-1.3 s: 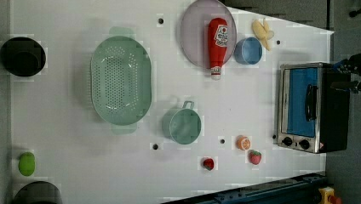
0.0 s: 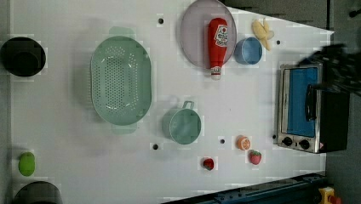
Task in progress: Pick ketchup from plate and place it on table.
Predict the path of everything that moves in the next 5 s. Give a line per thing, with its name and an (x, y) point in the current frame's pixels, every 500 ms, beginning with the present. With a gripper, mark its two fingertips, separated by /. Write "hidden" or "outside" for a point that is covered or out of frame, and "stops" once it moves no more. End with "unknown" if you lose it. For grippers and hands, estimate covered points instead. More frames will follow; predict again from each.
red ketchup bottle: (217, 46) (217, 46) (217, 46) (216, 45) (216, 43) (220, 42) (241, 46) (297, 52) (301, 76) (272, 103) (248, 110)
black robot gripper: (297, 63)/(312, 87) (246, 59)/(264, 73) (228, 45)/(246, 53) (215, 46)/(232, 50) (208, 46)/(223, 48) (210, 45)/(223, 47) (231, 48)/(241, 49) (284, 52)/(294, 53) (289, 76)/(298, 77) (261, 103)/(270, 104) (254, 106)/(264, 109)

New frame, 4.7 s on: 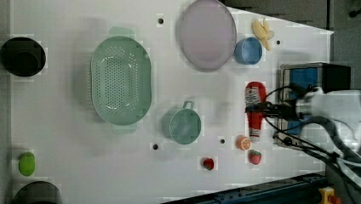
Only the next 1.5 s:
red ketchup bottle: (256, 110) (245, 111) (238, 114) (232, 117)
black robot gripper: (245, 110)/(255, 110) (267, 101)/(279, 108) (298, 92)/(311, 106) (320, 85)/(335, 104)

